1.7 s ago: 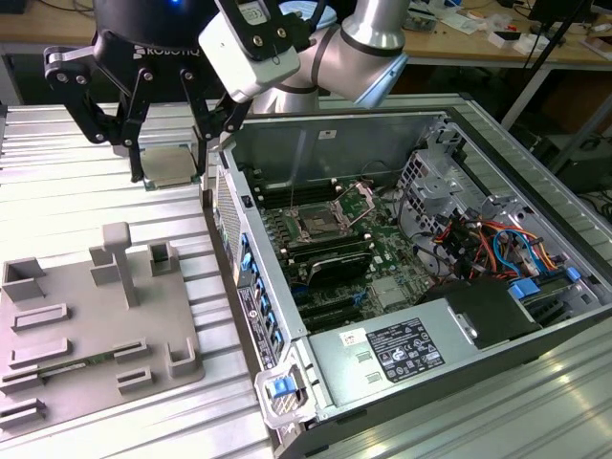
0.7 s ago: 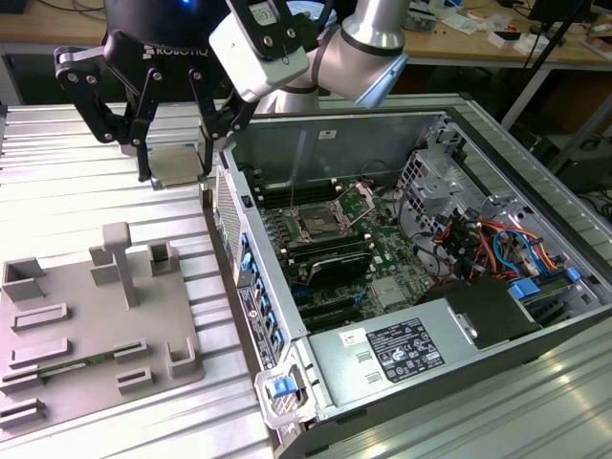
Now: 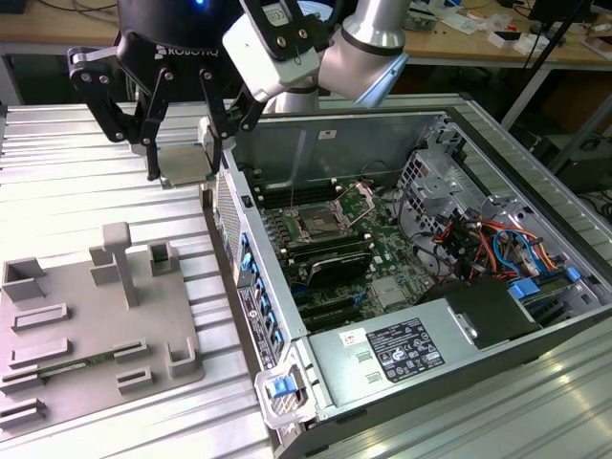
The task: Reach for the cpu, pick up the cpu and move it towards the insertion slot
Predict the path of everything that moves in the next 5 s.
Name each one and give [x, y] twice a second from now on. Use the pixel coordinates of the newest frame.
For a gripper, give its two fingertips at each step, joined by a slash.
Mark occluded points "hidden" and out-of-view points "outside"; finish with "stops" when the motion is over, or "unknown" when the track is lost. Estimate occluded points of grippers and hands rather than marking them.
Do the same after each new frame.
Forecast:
silver square CPU: [185, 165] [189, 165] [193, 164] [196, 164] [198, 164] [202, 164] [206, 163] [210, 163] [215, 163] [218, 163] [221, 162]
gripper: [208, 168]/[156, 174] [214, 167]/[162, 174] [216, 167]/[165, 173] [219, 166]/[168, 173] [221, 166]/[171, 173] [223, 166]/[173, 172] [227, 165]/[178, 172] [231, 165]/[182, 171] [236, 165]/[187, 171] [239, 164]/[190, 170] [243, 164]/[195, 170]

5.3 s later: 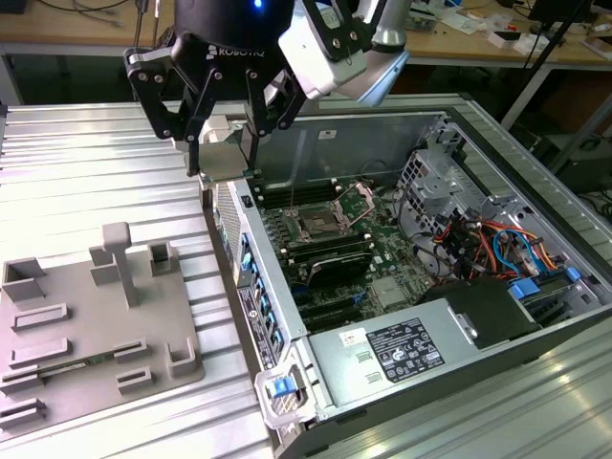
silver square CPU: [223, 162] [230, 161] [236, 160] [241, 160] [244, 160] [247, 159] [249, 159] [251, 159] [254, 159] [259, 158] [263, 158]
gripper: [244, 164]/[196, 170] [250, 163]/[202, 169] [256, 162]/[210, 168] [260, 162]/[214, 168] [263, 161]/[217, 167] [266, 161]/[221, 167] [268, 161]/[223, 167] [270, 161]/[224, 167] [272, 160]/[227, 166] [276, 160]/[231, 166] [281, 159]/[237, 165]

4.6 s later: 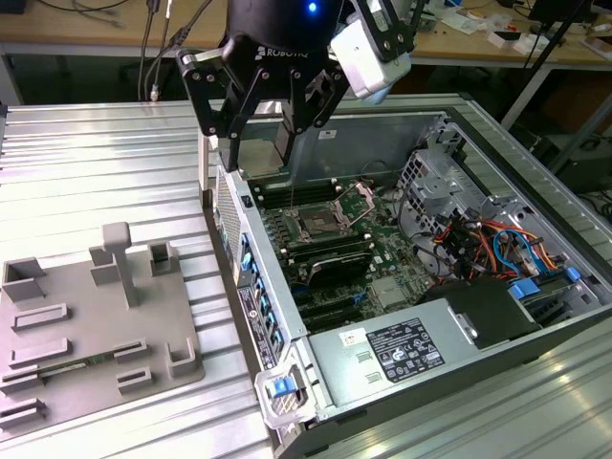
silver square CPU: [260, 158] [264, 158] [269, 158] [275, 157] [285, 156] [293, 156] [300, 156] [312, 154] [325, 153] [337, 152] [349, 150]
gripper: [277, 160]/[233, 166] [282, 159]/[238, 165] [287, 159]/[243, 164] [294, 158]/[251, 163] [303, 157]/[261, 162] [307, 157]/[265, 162] [316, 157]/[276, 162] [337, 154]/[299, 159] [350, 152]/[314, 157] [359, 152]/[324, 157] [362, 151]/[328, 156]

